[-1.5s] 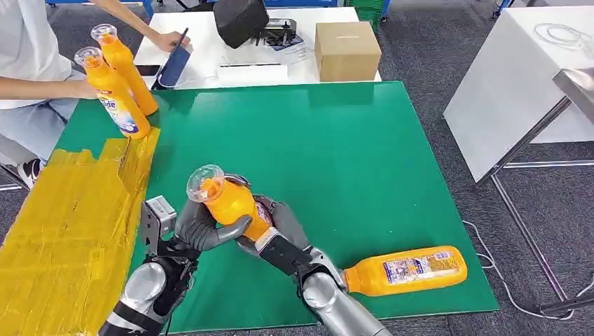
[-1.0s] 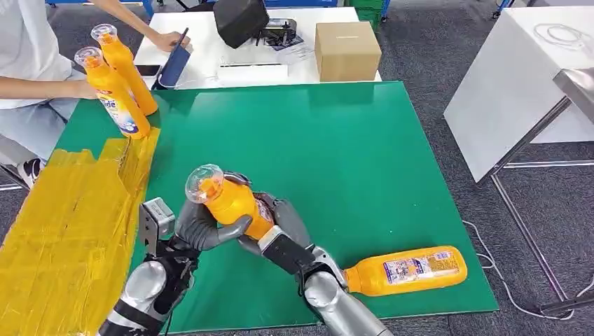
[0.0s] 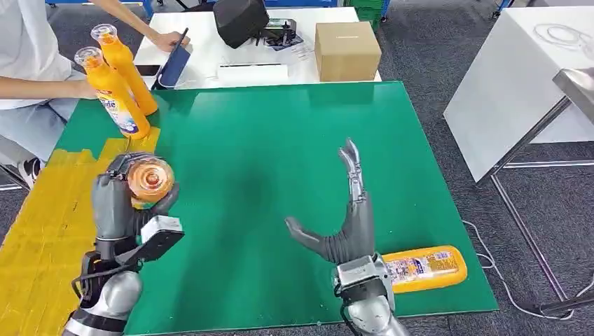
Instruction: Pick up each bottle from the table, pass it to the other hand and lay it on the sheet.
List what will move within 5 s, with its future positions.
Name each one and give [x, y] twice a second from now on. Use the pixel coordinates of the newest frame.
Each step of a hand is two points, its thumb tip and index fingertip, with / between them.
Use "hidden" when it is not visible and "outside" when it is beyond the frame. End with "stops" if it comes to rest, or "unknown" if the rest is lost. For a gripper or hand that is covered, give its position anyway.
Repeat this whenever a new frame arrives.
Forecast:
orange detergent bottle: [147, 188] [131, 209] [116, 229] [115, 227] [121, 221] [119, 226] [118, 226] [116, 224] [114, 223] [93, 224] [29, 179]
left robot hand: [177, 187]/[154, 156] [167, 210]/[154, 180] [157, 234]/[153, 203] [151, 240]/[152, 204] [148, 238]/[149, 194] [172, 248]/[154, 197] [188, 253]/[156, 196] [191, 253]/[156, 196] [193, 252]/[158, 197] [193, 252]/[159, 197] [196, 253]/[164, 197]
right robot hand: [287, 220]/[349, 140] [296, 222]/[357, 141] [305, 225]/[365, 142] [306, 226]/[364, 143] [304, 226]/[359, 145] [298, 239]/[327, 169] [318, 283]/[314, 222] [350, 293]/[344, 236] [382, 293]/[381, 239] [394, 289]/[392, 232] [407, 286]/[405, 231]
human hand on the left: [98, 84]/[104, 93] [98, 84]/[104, 93] [98, 84]/[104, 93] [99, 85]/[105, 94] [101, 86]/[107, 95] [101, 85]/[106, 95] [93, 85]/[94, 93] [92, 135]/[84, 152] [94, 198]/[75, 226] [74, 196]/[51, 232] [53, 169]/[34, 185]

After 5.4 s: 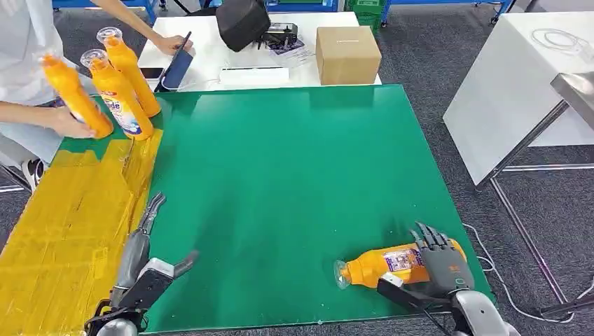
orange detergent bottle: [77, 97] [96, 79] [94, 77] stops
orange detergent bottle: [405, 265] [407, 259] [390, 246] [344, 221] [306, 204] [279, 200] [260, 205] [241, 210] stops
left robot hand: [198, 252]/[164, 197] [198, 251]/[165, 194] [207, 258]/[180, 196] [225, 254]/[207, 187] [241, 244]/[230, 172] [249, 240]/[240, 167] [250, 240]/[243, 168] [252, 241]/[246, 169] [254, 240]/[247, 168] [256, 239]/[247, 169] [256, 238]/[251, 181]
right robot hand: [414, 285]/[411, 231] [420, 279]/[420, 239] [409, 270]/[406, 228] [354, 249]/[364, 213] [295, 232]/[323, 206] [265, 231]/[296, 204] [253, 240]/[279, 205] [241, 249]/[261, 206] [237, 253]/[256, 208] [239, 255]/[258, 210] [240, 255]/[260, 212]
human hand on the left: [80, 113]/[95, 134] [104, 99]/[114, 113] [89, 99]/[99, 112] [86, 107]/[92, 114] stops

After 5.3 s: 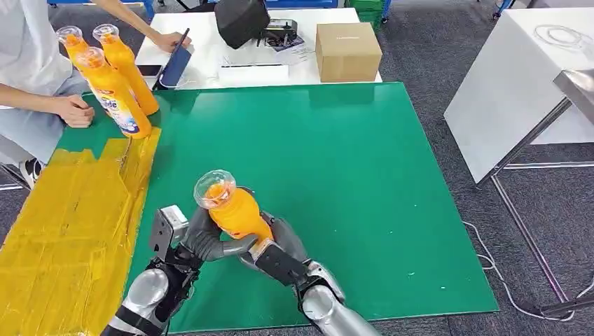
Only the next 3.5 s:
orange detergent bottle: [239, 214] [218, 208] [158, 205] [109, 222] [113, 217] [118, 214] [117, 214] [82, 215]
left robot hand: [256, 238]/[253, 192] [237, 225]/[230, 182] [183, 222]/[185, 183] [140, 235]/[145, 202] [134, 241]/[146, 205] [150, 238]/[147, 188] [193, 250]/[166, 185] [212, 262]/[183, 192]
right robot hand: [240, 255]/[261, 213] [258, 245]/[287, 177] [299, 230]/[351, 157] [322, 221]/[384, 147] [326, 220]/[388, 146] [326, 221]/[386, 147] [328, 241]/[374, 167] [360, 248]/[382, 184]
human hand on the left: [87, 105]/[93, 112] [86, 105]/[92, 112] [86, 105]/[92, 112] [86, 105]/[92, 112] [86, 105]/[92, 112] [87, 105]/[93, 112] [83, 139]/[81, 146] [74, 170]/[54, 194]

